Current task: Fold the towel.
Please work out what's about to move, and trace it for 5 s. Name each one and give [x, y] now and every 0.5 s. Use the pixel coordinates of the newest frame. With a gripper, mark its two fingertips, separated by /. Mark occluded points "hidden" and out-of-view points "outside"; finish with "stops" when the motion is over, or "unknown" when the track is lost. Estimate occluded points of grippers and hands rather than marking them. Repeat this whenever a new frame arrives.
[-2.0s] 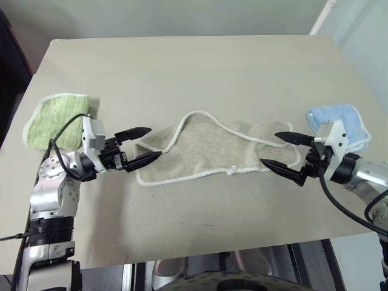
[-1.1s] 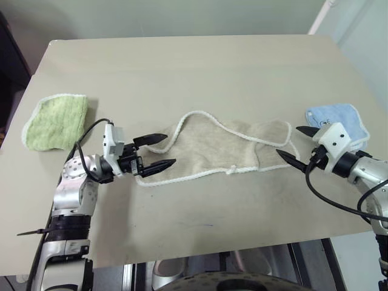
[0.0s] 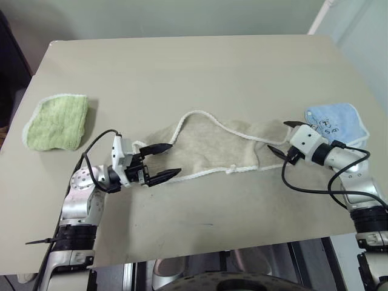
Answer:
left gripper: [173, 145]/[182, 169] [174, 141]/[183, 165] [175, 140]/[185, 165] [169, 135]/[180, 160] [160, 124]/[174, 148] [157, 124]/[172, 147] [157, 126]/[171, 150] [159, 131]/[170, 156] [161, 135]/[169, 154] [162, 140]/[165, 146] [152, 119]/[156, 121]
right gripper: [283, 122]/[267, 145] [291, 113]/[273, 137] [289, 114]/[273, 135] [284, 120]/[279, 129] [281, 112]/[281, 117] [281, 103]/[281, 108] [281, 99]/[281, 104] stops

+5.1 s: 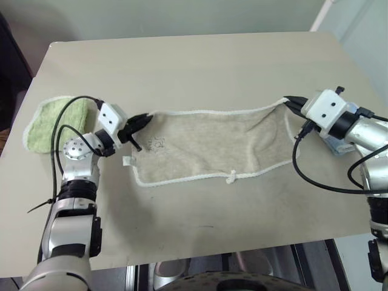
beige towel with white trim: [214, 143] [220, 118] [219, 58] [218, 56] [214, 96] [212, 131] [210, 162] [207, 155] [204, 151] stops
left gripper: [150, 113]/[153, 116] [139, 74]/[144, 76] [118, 12]/[121, 13] [118, 16]/[123, 19] [124, 77]/[128, 79] [119, 123]/[123, 125] [112, 163]/[115, 165] [107, 152]/[110, 153] [121, 133]/[124, 134] [122, 128]/[127, 132] [122, 124]/[130, 130]
right gripper: [284, 96]/[283, 102] [312, 74]/[310, 79] [332, 24]/[330, 29] [333, 36]/[332, 42] [323, 97]/[320, 102] [320, 147]/[318, 151] [320, 189]/[319, 193] [309, 161]/[307, 165] [298, 136]/[296, 141] [294, 132]/[290, 140] [292, 127]/[284, 140]

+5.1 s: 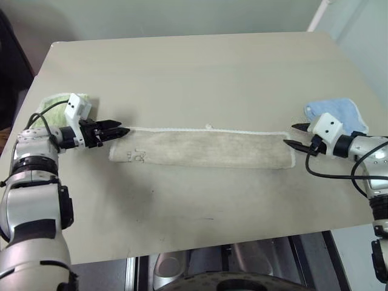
beige towel with white trim: [203, 149] [203, 149] [203, 149] [203, 149] [203, 149] [206, 149] [218, 153] [234, 156] [238, 154] [221, 154] [214, 154]
left gripper: [122, 123]/[130, 130] [108, 103]/[124, 111] [130, 112]/[138, 126] [153, 125]/[158, 142] [172, 137]/[177, 156] [184, 143]/[188, 163] [184, 138]/[188, 158] [185, 134]/[190, 154] [187, 134]/[192, 154] stops
right gripper: [291, 126]/[283, 140] [308, 114]/[290, 131] [297, 137]/[292, 138] [290, 152]/[288, 143] [286, 162]/[284, 146] [288, 167]/[286, 148] [304, 169]/[301, 158] [323, 169]/[320, 166] [311, 149]/[308, 145] [269, 153]/[266, 154] [248, 161]/[246, 163]

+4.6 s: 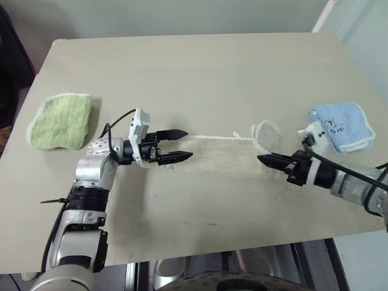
beige towel with white trim: [217, 154] [214, 154] [212, 155] [212, 155] [211, 155] [209, 156] [210, 156] [211, 157] [208, 158] [205, 157] [204, 156]
left gripper: [189, 133]/[193, 154] [188, 134]/[193, 154] [192, 126]/[197, 148] [214, 132]/[218, 142] [240, 152]/[243, 153] [243, 170]/[245, 171] [239, 147]/[241, 153] [198, 130]/[203, 141] [149, 147]/[154, 152] [132, 172]/[137, 162] [140, 170]/[146, 158]
right gripper: [259, 156]/[257, 157] [245, 163]/[243, 164] [246, 152]/[237, 158] [260, 130]/[254, 134] [261, 130]/[259, 130] [255, 137]/[253, 138] [262, 128]/[251, 133] [255, 119]/[238, 135] [238, 121]/[222, 141] [233, 123]/[218, 141] [237, 123]/[221, 139]

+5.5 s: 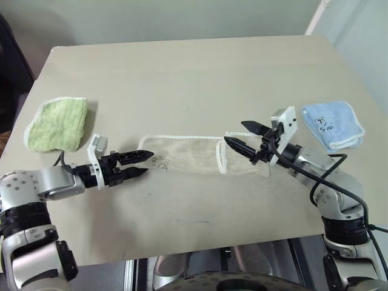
beige towel with white trim: [204, 155] [204, 154] [212, 155] [223, 157] [226, 157] [222, 152] [230, 158] [239, 159] [247, 162] [252, 163] [260, 165]
left gripper: [149, 169]/[154, 153] [150, 162]/[155, 155] [164, 153]/[168, 150] [194, 156]/[197, 155] [202, 150]/[205, 150] [176, 128]/[179, 127] [190, 162]/[193, 162] [224, 166]/[225, 168] [245, 172]/[246, 174] [250, 166]/[251, 168] [267, 165]/[268, 167]
right gripper: [241, 122]/[224, 137] [244, 122]/[227, 137] [253, 124]/[235, 138] [271, 126]/[251, 140] [287, 128]/[264, 141] [284, 124]/[262, 138] [282, 129]/[261, 142] [302, 136]/[277, 147] [315, 138]/[287, 148] [325, 139]/[296, 147] [328, 142]/[299, 149]

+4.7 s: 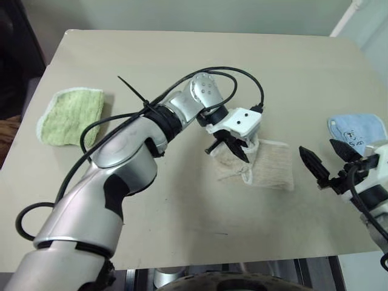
beige towel with white trim: [253, 163] [265, 167] [268, 169] [269, 168] [267, 165] [268, 166] [263, 163] [262, 163] [262, 163] [264, 161] [270, 161]
left gripper: [249, 161]/[249, 163] [279, 169]/[281, 170] [283, 184]/[284, 186] [307, 156]/[284, 185] [263, 117]/[248, 149] [218, 139]/[211, 166] [217, 146]/[211, 175] [218, 148]/[213, 176] [218, 147]/[214, 174] stops
right gripper: [330, 139]/[299, 146] [326, 143]/[298, 151] [338, 145]/[307, 153] [337, 142]/[308, 151] [308, 142]/[285, 156] [290, 144]/[275, 161] [281, 142]/[271, 159] [274, 144]/[266, 157] [278, 148]/[274, 152] [292, 142]/[286, 145] [302, 145]/[297, 147]

